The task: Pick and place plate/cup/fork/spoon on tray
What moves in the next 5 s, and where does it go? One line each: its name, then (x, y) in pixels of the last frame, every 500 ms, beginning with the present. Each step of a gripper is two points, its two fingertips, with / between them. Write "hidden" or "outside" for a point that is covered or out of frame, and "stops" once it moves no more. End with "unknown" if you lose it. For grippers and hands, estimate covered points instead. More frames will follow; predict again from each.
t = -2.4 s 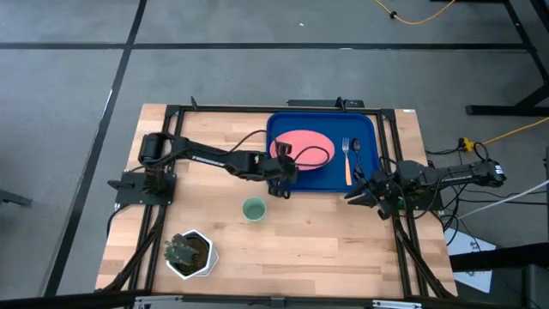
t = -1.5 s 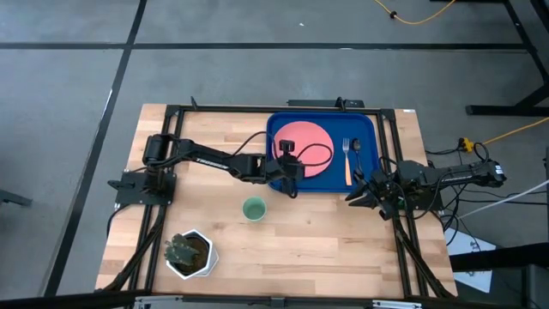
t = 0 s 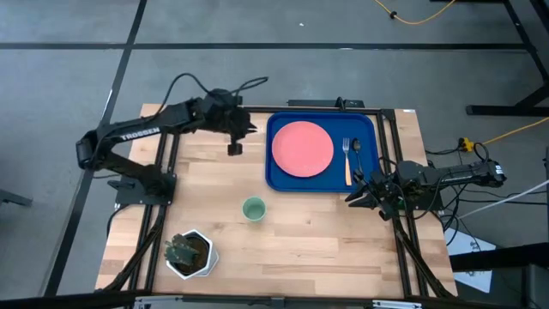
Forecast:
robot's left gripper: (256, 128)/(256, 130) (256, 142)/(255, 144) (254, 138)/(254, 140) (257, 140)/(257, 142) (258, 139)/(257, 141) (259, 146)/(259, 148) (262, 163)/(261, 165) (264, 179)/(264, 181) (264, 171)/(264, 173) (259, 176)/(259, 182) (255, 188)/(254, 195)

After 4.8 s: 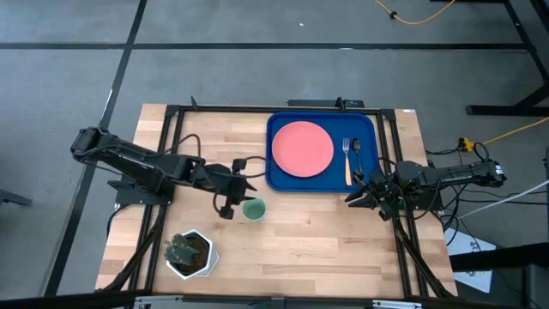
green cup: (254, 209) (254, 209) (260, 202) (274, 185) (288, 168) (306, 157) (332, 154) (335, 173) (318, 207) (322, 199) (323, 197)
robot's left gripper: (257, 190)/(255, 197) (255, 189)/(254, 195) (256, 193)/(255, 199) (256, 196)/(255, 202) (275, 182)/(275, 183) (316, 133)/(316, 133) (336, 145)/(336, 145) (340, 164)/(340, 164) (324, 200)/(324, 200) (324, 186)/(323, 188) (324, 187)/(323, 189)
robot's right gripper: (349, 205)/(345, 201) (349, 204)/(345, 200) (348, 200)/(345, 196) (348, 200)/(345, 196) (348, 200)/(345, 196) (398, 220)/(391, 217) (389, 218)/(382, 215) stops

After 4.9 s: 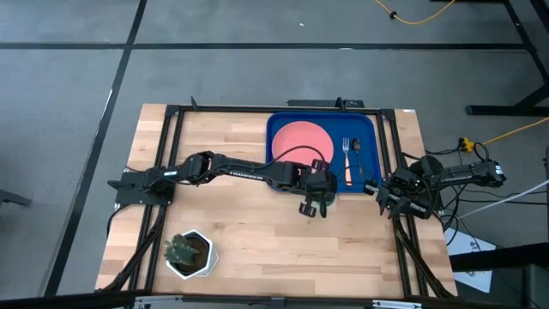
green cup: (323, 197) (323, 197) (323, 197) (323, 197) (323, 197) (323, 197) (323, 197) (323, 197) (322, 200) (320, 204) (323, 213)
robot's left gripper: (324, 188)/(323, 190) (296, 177)/(295, 179) (246, 194)/(244, 197) (232, 182)/(231, 185) (224, 174)/(224, 176) stops
robot's right gripper: (389, 217)/(382, 214) (387, 217)/(381, 213) (366, 200)/(361, 195) (358, 191)/(355, 185) (369, 185)/(366, 179) (358, 176)/(356, 169) (336, 170)/(336, 164) (325, 188)/(325, 182) (324, 190)/(324, 185) (323, 190)/(324, 185) (330, 193)/(331, 188)

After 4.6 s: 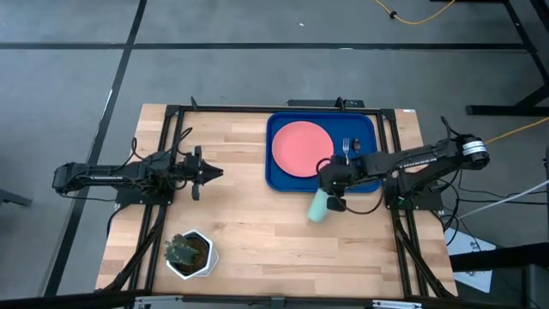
green cup: (320, 204) (324, 216) (331, 226) (336, 239) (341, 252) (340, 262) (339, 265) (337, 266) (333, 267) (326, 266) (317, 253)
robot's right gripper: (323, 190)/(324, 185) (335, 197)/(336, 192) (366, 186)/(368, 182) (358, 218)/(360, 217) (353, 241)/(355, 239) (343, 244)/(345, 242) (373, 261)/(376, 260) (372, 285)/(374, 283) (358, 303)/(361, 299) (338, 287)/(340, 283) (331, 250)/(334, 246)

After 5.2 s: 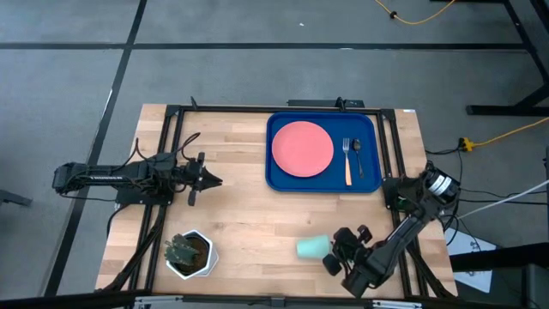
green cup: (314, 247) (313, 240) (311, 234) (311, 231) (311, 232) (311, 235) (309, 233) (303, 210) (327, 163) (347, 124) (347, 124)
robot's right gripper: (331, 243)/(335, 240) (336, 241)/(340, 238) (334, 231)/(338, 228) (348, 203)/(351, 200) (331, 226)/(332, 224) (326, 235)/(327, 232) (319, 240)/(320, 238) (306, 226)/(306, 226) (345, 162)/(346, 162) (354, 132)/(354, 132) (346, 122)/(346, 122)

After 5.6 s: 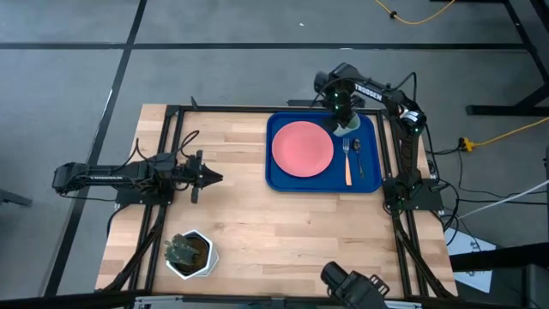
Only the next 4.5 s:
robot's right gripper: (343, 128)/(343, 128) (341, 129)/(342, 128) (338, 124)/(340, 123) (329, 123)/(331, 121) (310, 162)/(310, 159) (330, 179)/(329, 176) (339, 184)/(338, 181) (344, 185)/(343, 183) stops

